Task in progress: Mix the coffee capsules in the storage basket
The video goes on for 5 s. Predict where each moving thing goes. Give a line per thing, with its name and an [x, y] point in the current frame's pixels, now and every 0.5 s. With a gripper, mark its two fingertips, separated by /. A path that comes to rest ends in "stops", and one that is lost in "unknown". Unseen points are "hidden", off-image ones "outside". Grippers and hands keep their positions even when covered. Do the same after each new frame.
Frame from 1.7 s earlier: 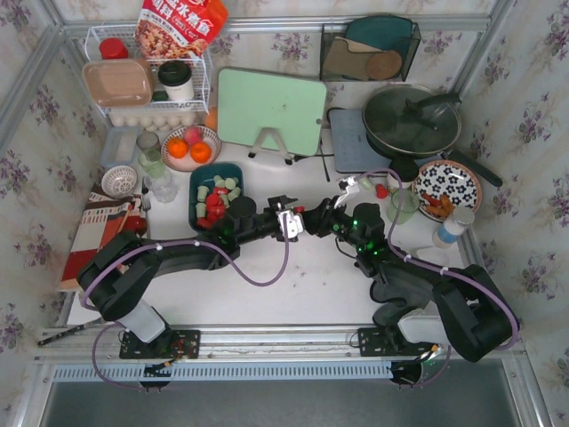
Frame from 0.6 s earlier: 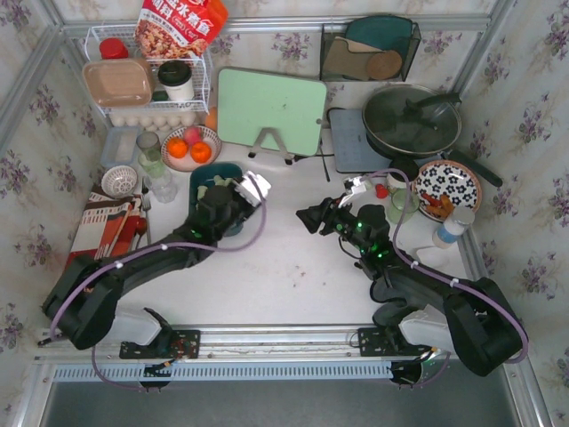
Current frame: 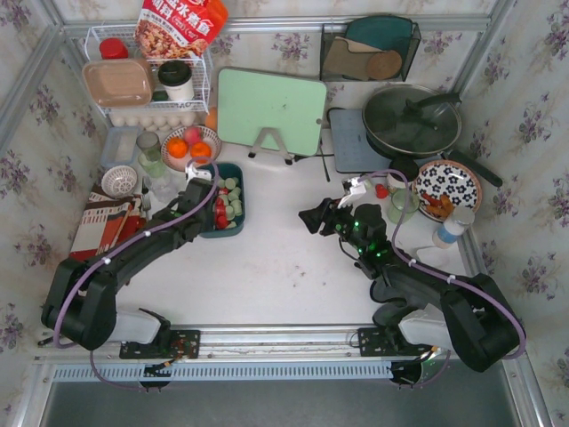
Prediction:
red coffee capsule: [381, 191] [381, 191] [381, 191] hidden hidden hidden [348, 188] [343, 183] stops
robot's left gripper: [192, 220]/[207, 221] [189, 214]/[211, 214] [183, 213]/[205, 214] [191, 213]/[213, 214] [193, 213]/[215, 214] stops
robot's right gripper: [299, 212]/[312, 209] [303, 209]/[317, 206] [335, 181]/[351, 182] [346, 184]/[363, 179] [357, 187]/[372, 178] [362, 178]/[377, 169] [358, 173]/[379, 173] [351, 173]/[370, 175] [337, 185]/[353, 185] [329, 175]/[354, 173] [334, 184]/[349, 181]

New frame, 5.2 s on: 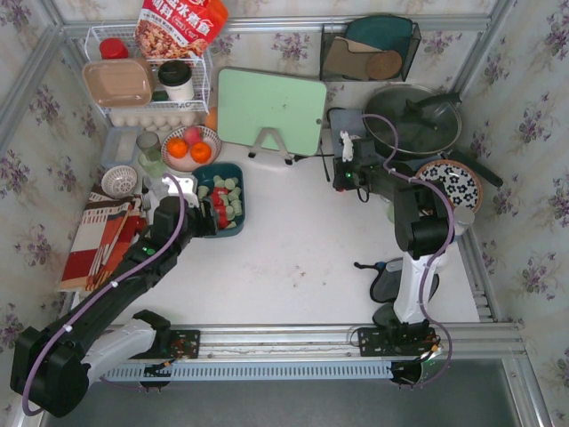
red coffee capsule: [341, 186] hidden hidden [302, 229] [302, 232] hidden hidden hidden [211, 184] hidden [210, 182]
robot's left gripper: [197, 214]/[218, 215] [210, 211]/[229, 214] [250, 213]/[266, 219] [285, 217]/[299, 226] [298, 221]/[310, 228] [290, 213]/[295, 215] [212, 183]/[219, 183] [203, 173]/[214, 171] [196, 175]/[216, 172] [195, 211]/[223, 209] [194, 218]/[222, 217]
robot's right gripper: [336, 184]/[347, 182] [309, 203]/[321, 195] [292, 227]/[301, 213] [293, 235]/[302, 220] [292, 235]/[300, 219] [290, 239]/[307, 210] [297, 180]/[327, 168] [316, 187]/[342, 184] [339, 180]/[360, 187] [350, 176]/[370, 185] [352, 179]/[367, 184]

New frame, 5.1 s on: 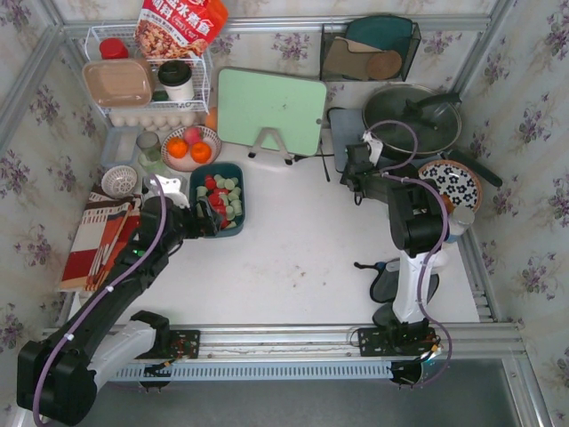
pale green coffee capsule: hidden hidden hidden hidden [302, 224] [294, 233] [293, 236] [293, 235] [268, 215] [246, 204] [227, 197]
robot's left gripper: [195, 217]/[223, 217] [196, 218]/[223, 217] [197, 218]/[224, 217] [198, 219]/[225, 218] [217, 213]/[242, 215] [267, 214]/[286, 226] [286, 223]/[299, 232] [297, 226]/[300, 228] [282, 217]/[287, 220] [223, 173]/[229, 173] [213, 184]/[222, 184]
robot's right gripper: [348, 179]/[362, 183] [325, 178]/[344, 178] [332, 175]/[350, 178] [331, 179]/[343, 180] [293, 213]/[304, 205] [289, 240]/[296, 226] [287, 242]/[294, 228] [289, 239]/[297, 225] [290, 236]/[304, 216] [294, 231]/[311, 212] [294, 231]/[313, 212]

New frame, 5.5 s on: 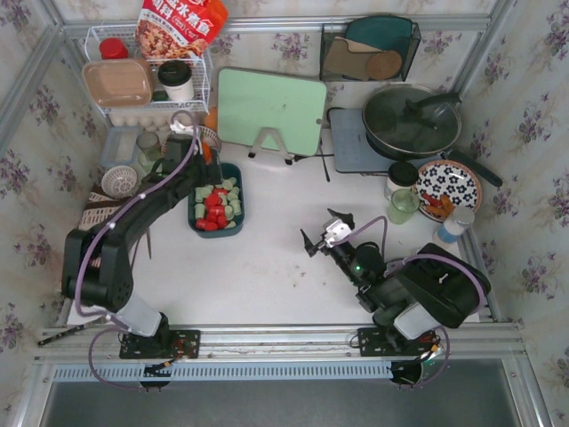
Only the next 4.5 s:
robot's left gripper: [192, 176]/[221, 174] [176, 210]/[206, 209] [163, 232]/[194, 229] [157, 234]/[189, 231] [153, 219]/[183, 218] [154, 213]/[183, 210] stops
robot's right gripper: [301, 228]/[327, 209] [369, 202]/[402, 206] [382, 204]/[412, 214] [369, 204]/[399, 206] [371, 196]/[401, 199] [373, 197]/[403, 201] stops

